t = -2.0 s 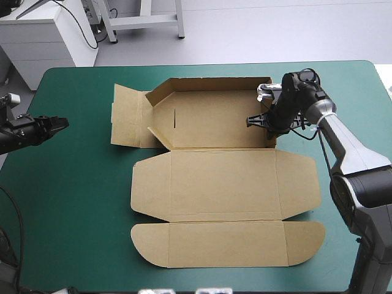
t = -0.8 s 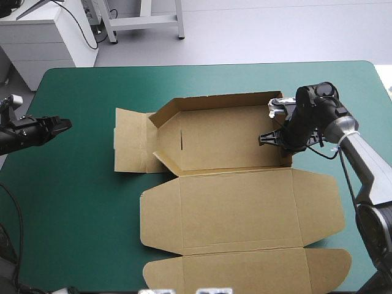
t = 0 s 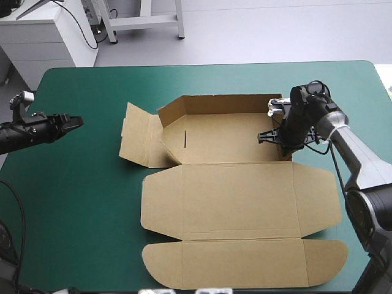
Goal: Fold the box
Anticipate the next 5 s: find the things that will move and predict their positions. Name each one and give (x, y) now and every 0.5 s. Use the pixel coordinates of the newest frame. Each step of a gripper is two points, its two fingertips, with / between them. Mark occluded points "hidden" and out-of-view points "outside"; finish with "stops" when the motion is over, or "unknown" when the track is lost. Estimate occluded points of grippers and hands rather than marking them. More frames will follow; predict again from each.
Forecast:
brown cardboard box: (235, 191) (234, 188) (234, 189) (233, 189) (232, 189) (231, 185) (222, 167) (212, 158) (215, 157) (228, 159) (240, 162)
left gripper: (81, 119)/(83, 124) (81, 119)/(83, 123) (81, 121)/(83, 125) (81, 121)/(83, 126) (81, 121)/(83, 126) (78, 120)/(80, 125) (75, 117)/(77, 122) (88, 121)/(89, 125) (115, 116)/(115, 121) (139, 106)/(139, 110) (155, 101)/(155, 105)
right gripper: (284, 154)/(288, 154) (270, 144)/(287, 142) (272, 132)/(291, 131) (273, 131)/(291, 130) (275, 143)/(284, 141) (276, 141)/(281, 139) (282, 123)/(288, 121) (280, 115)/(286, 114) (278, 114)/(284, 113) (281, 114)/(287, 113) (286, 115)/(292, 114)

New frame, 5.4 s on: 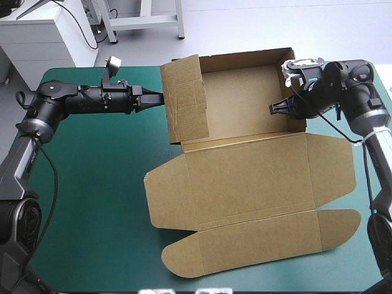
brown cardboard box: (251, 164) (253, 165) (255, 164) (257, 162) (253, 153) (252, 145) (246, 149) (236, 157) (231, 164) (230, 168) (229, 172)
left gripper: (170, 97)/(170, 101) (171, 95)/(168, 104) (177, 97)/(173, 108) (190, 107)/(184, 113) (195, 106)/(188, 111) (190, 104)/(184, 107) (184, 107)/(179, 109) (179, 111)/(175, 112) (177, 114)/(173, 115) (178, 118)/(174, 119) (179, 122)/(175, 122)
right gripper: (290, 116)/(295, 115) (291, 117)/(297, 116) (292, 117)/(298, 116) (293, 115)/(299, 113) (285, 106)/(290, 105) (280, 101)/(285, 99) (278, 106)/(283, 105) (276, 116)/(281, 116) (274, 124)/(279, 123) (273, 129)/(278, 128) (271, 134)/(276, 133)

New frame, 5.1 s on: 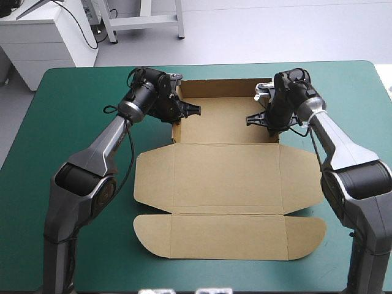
brown cardboard box: (229, 173) (224, 173) (223, 174) (222, 175) (222, 175) (226, 170) (263, 136) (323, 132) (323, 148) stops
left gripper: (179, 123)/(175, 123) (195, 130)/(165, 128) (179, 94)/(153, 90) (156, 78)/(132, 71) (98, 156)/(80, 134) (96, 247)/(86, 214) (94, 254)/(84, 218) stops
right gripper: (271, 135)/(276, 134) (253, 135)/(277, 134) (255, 110)/(280, 110) (257, 97)/(282, 97) (259, 132)/(285, 131) (270, 134)/(274, 133) (307, 100)/(312, 100) (380, 106)/(386, 107) (366, 119)/(386, 126) (373, 98)/(388, 103) (339, 133)/(359, 122)

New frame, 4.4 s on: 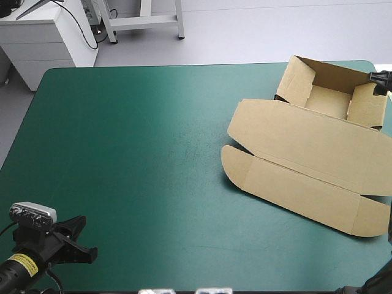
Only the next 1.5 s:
left gripper: (94, 254)/(84, 218) (94, 254)/(84, 218) (97, 255)/(87, 222) (93, 262)/(83, 224)
right gripper: (377, 94)/(391, 101) (343, 125)/(363, 117) (318, 189)/(333, 163) (309, 234)/(325, 196)

